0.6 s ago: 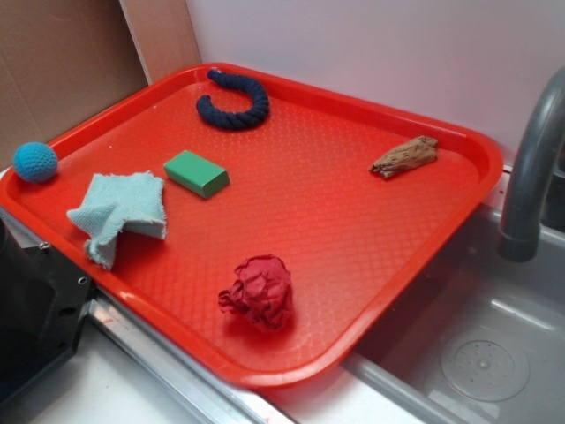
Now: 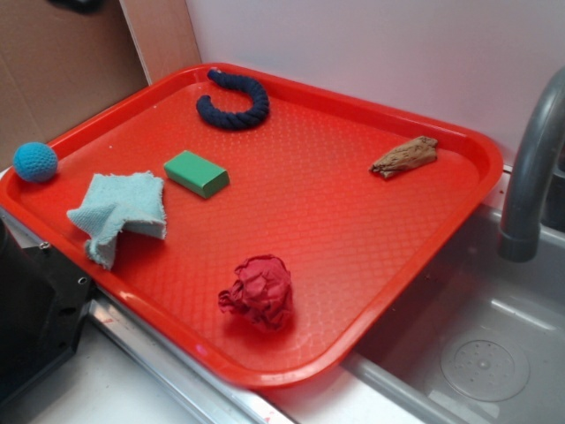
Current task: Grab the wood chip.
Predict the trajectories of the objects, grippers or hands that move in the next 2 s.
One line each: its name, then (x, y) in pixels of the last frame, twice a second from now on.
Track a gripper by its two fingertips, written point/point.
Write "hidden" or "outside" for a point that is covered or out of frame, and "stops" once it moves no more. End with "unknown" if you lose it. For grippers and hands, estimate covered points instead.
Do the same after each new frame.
brown wood chip: (405, 156) (405, 156) (405, 156) (412, 156) (378, 150)
robot's right gripper: outside/(92, 9) (267, 73)/(314, 96) (367, 121)/(408, 154) (393, 157)/(431, 192) (379, 162)/(400, 183)

